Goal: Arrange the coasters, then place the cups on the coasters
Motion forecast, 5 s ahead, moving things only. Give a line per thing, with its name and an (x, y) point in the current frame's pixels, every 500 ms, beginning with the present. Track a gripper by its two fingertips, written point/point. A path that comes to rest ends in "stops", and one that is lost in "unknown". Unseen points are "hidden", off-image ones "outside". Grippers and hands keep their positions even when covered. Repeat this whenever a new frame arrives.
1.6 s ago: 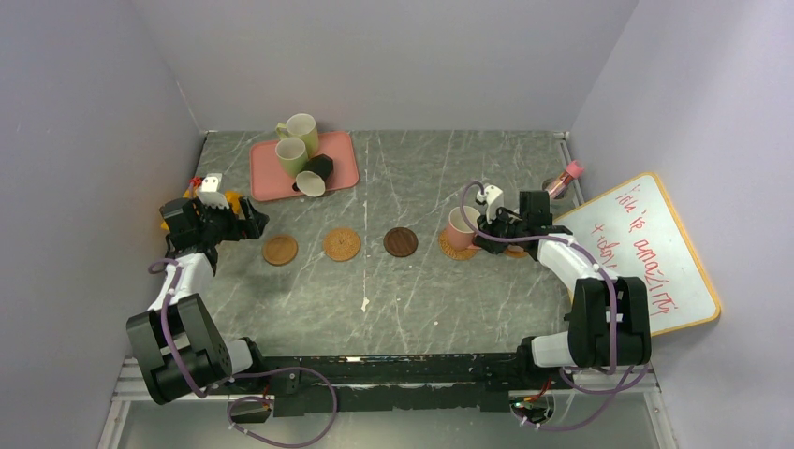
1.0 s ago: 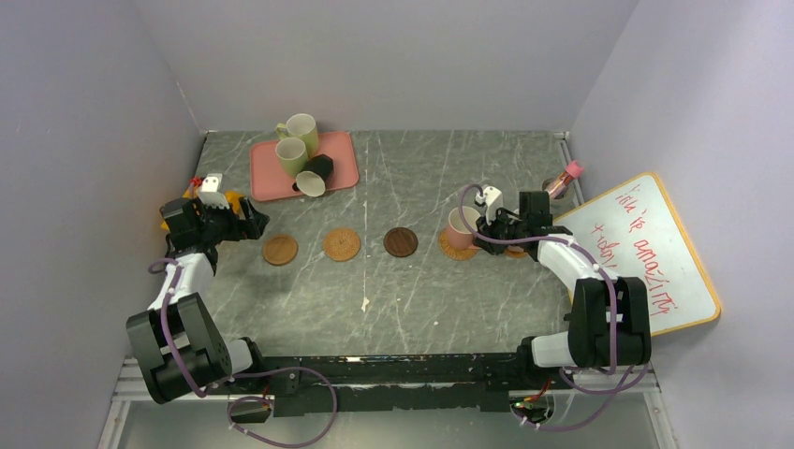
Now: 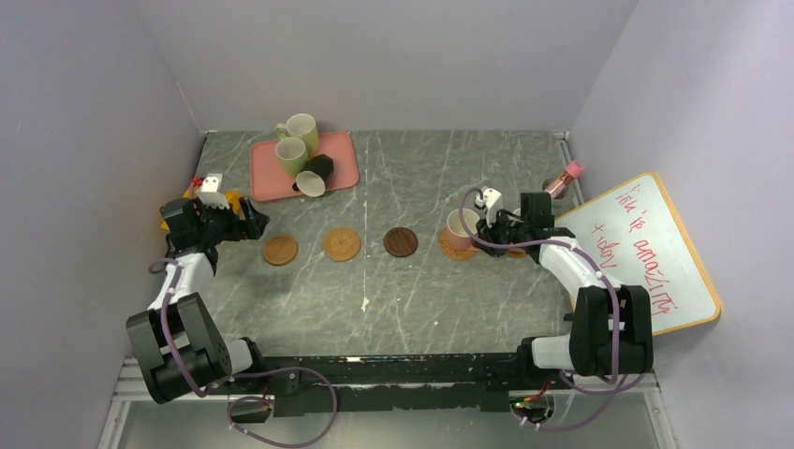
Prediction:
robot's left gripper: (239, 216)/(268, 217) (239, 216)/(268, 217) (239, 217)/(268, 218) (236, 210)/(266, 213) (260, 191)/(287, 207) (276, 175)/(300, 195) (287, 176)/(307, 194) (294, 179)/(311, 195) (307, 178)/(314, 184) (311, 173)/(322, 180) (314, 180)/(323, 185)
robot's right gripper: (474, 243)/(477, 239) (470, 251)/(481, 236) (474, 247)/(494, 222) (473, 211)/(496, 181) (416, 221)/(431, 188) (398, 231)/(412, 197) (402, 236)/(418, 204) stops

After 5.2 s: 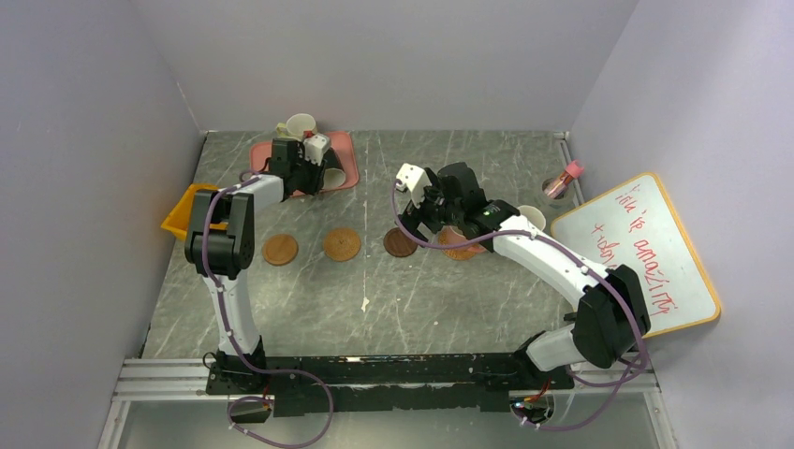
black mug with white interior: (329, 170) (331, 171) (331, 171) (331, 170) (334, 170) (339, 169) (345, 170) (350, 168) (351, 166) (344, 164) (339, 162)
robot's left gripper: (316, 181)/(324, 185) (316, 180)/(334, 189) (317, 182)/(329, 190) (320, 186)/(327, 192) (330, 181)/(332, 183) (334, 184)/(335, 185) (343, 188)/(345, 189) (347, 182)/(348, 182) (344, 177)/(345, 177) (334, 173)/(335, 173) (329, 176)/(334, 173)

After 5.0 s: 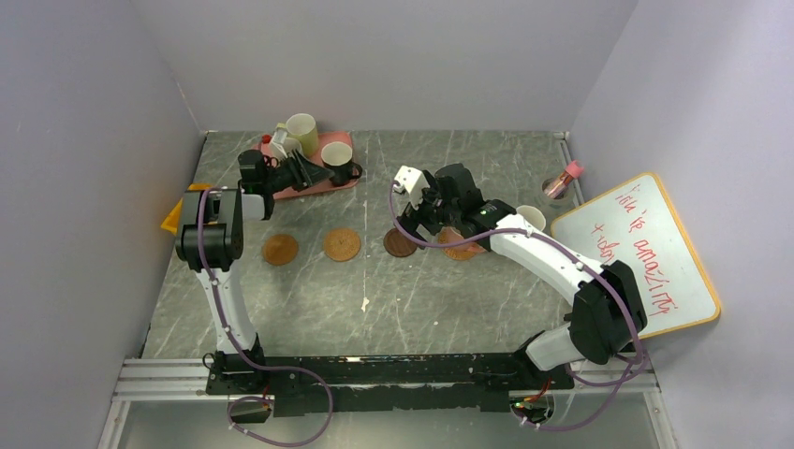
black mug with white interior: (339, 162) (339, 162) (339, 162) (339, 162) (338, 162) (337, 162) (336, 163) (333, 163) (333, 164) (336, 160) (359, 169)
robot's left gripper: (329, 175)/(334, 173) (320, 171)/(333, 170) (298, 175)/(320, 182) (255, 214)/(282, 222) (255, 218)/(282, 228) stops
robot's right gripper: (403, 234)/(420, 203) (403, 234)/(420, 203) (394, 230)/(413, 202) (358, 185)/(377, 160) (349, 183)/(367, 160) (345, 183)/(360, 165) (339, 186)/(349, 173) (346, 179)/(349, 176) (345, 180)/(348, 177) (350, 173)/(354, 170) (373, 180)/(376, 176)

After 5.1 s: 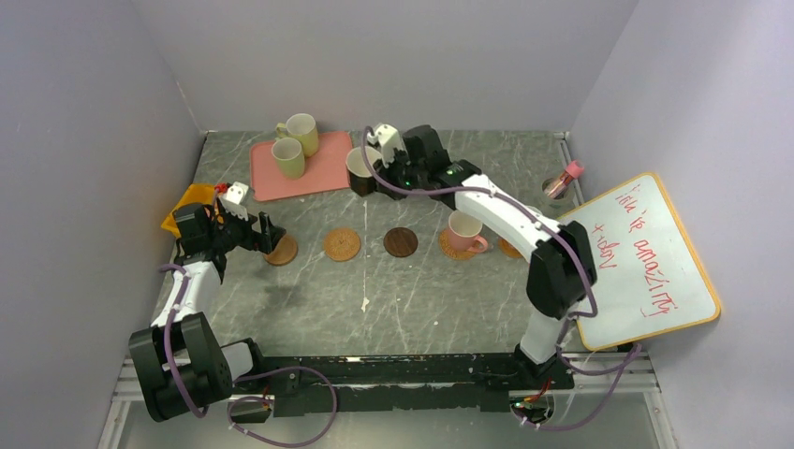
black mug with white interior: (365, 171) (391, 207) (397, 200) (401, 208) (409, 214) (405, 220) (403, 225) stops
robot's right gripper: (379, 188)/(382, 184) (403, 223)/(407, 220) (408, 218)/(412, 214) (412, 226)/(416, 222) (421, 232)/(425, 228) (416, 236)/(419, 232) stops

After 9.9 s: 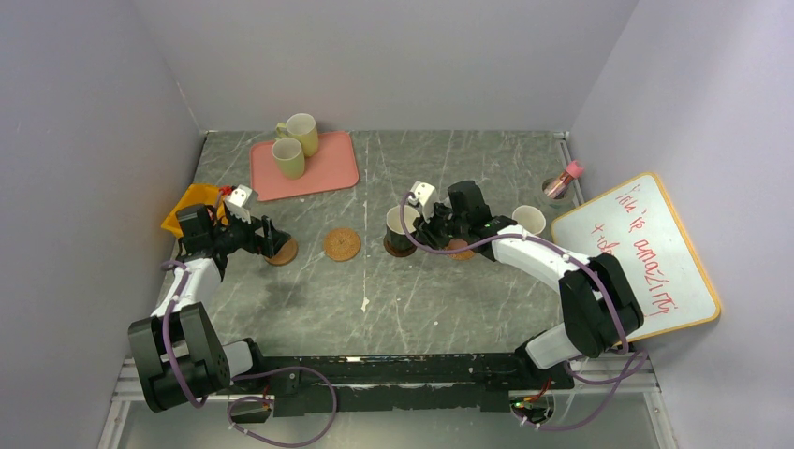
robot's left gripper: (265, 223)/(289, 235) (265, 223)/(289, 235) (265, 223)/(289, 235) (265, 223)/(289, 235) (265, 223)/(289, 235) (265, 223)/(289, 235) (265, 223)/(289, 235) (263, 223)/(289, 235) (247, 191)/(276, 203) (256, 150)/(286, 163) (263, 146)/(291, 158)
robot's right gripper: (417, 238)/(422, 228) (415, 239)/(420, 230) (414, 240)/(419, 231) (413, 240)/(418, 232) (412, 241)/(417, 232) (416, 237)/(420, 230) (417, 241)/(422, 231) (413, 244)/(428, 215) (420, 229)/(442, 199) (419, 250)/(434, 218) (421, 256)/(434, 222)

